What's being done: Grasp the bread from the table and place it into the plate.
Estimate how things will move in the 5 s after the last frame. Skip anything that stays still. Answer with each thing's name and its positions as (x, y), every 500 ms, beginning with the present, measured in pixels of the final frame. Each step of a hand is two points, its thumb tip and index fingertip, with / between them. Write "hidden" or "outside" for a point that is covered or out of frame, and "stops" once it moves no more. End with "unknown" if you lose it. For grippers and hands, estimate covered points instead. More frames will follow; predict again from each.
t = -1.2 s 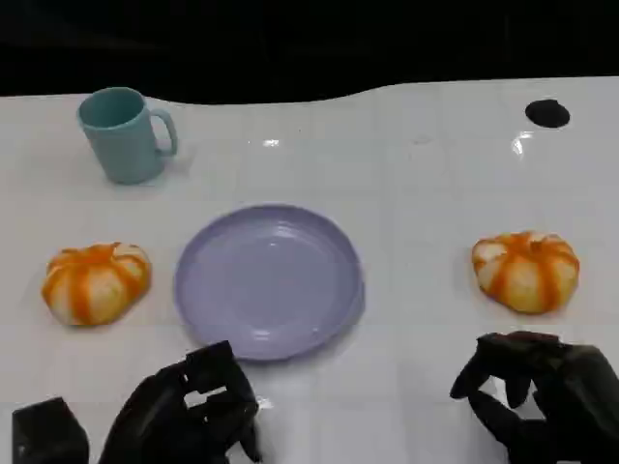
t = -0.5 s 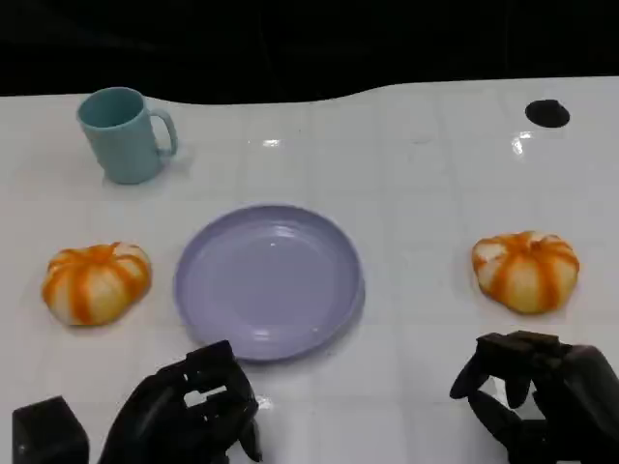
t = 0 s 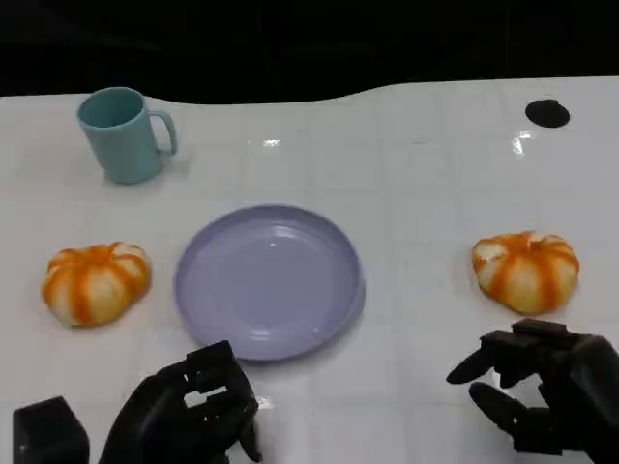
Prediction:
orange-striped bread roll: (525, 273) (525, 273) (525, 273) (526, 273) (527, 274) (526, 272) (510, 258) (491, 242) (413, 235) (335, 249) (286, 266)
right black robot hand: (471, 388)/(448, 380) (495, 365)/(467, 317) (518, 343)/(487, 254) (525, 330)/(490, 236) (526, 324)/(489, 233) (524, 324)/(491, 245) (504, 309)/(478, 248) (480, 291)/(461, 248) (407, 284)/(386, 242) (334, 296)/(310, 256) (297, 306)/(268, 257)

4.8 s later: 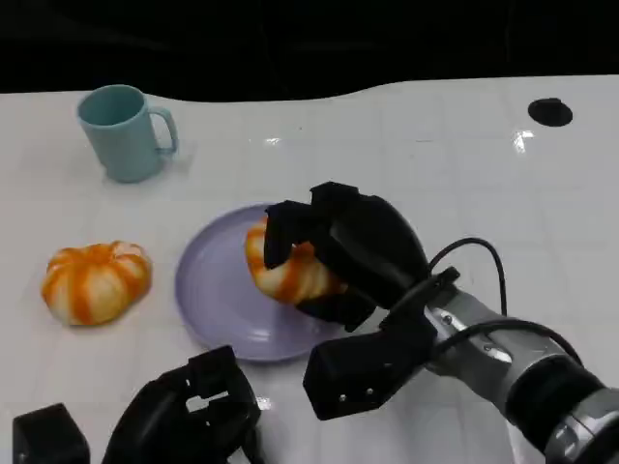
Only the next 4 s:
orange-striped bread roll: (295, 260) (274, 276) (252, 292) (244, 299) stops
right black robot hand: (298, 305)/(271, 265) (296, 307)/(264, 246) (294, 309)/(257, 227) (331, 306)/(293, 235) (406, 312)/(380, 287) (449, 334)/(431, 332) (468, 362)/(450, 361) (486, 390)/(469, 390) (482, 389)/(464, 390)

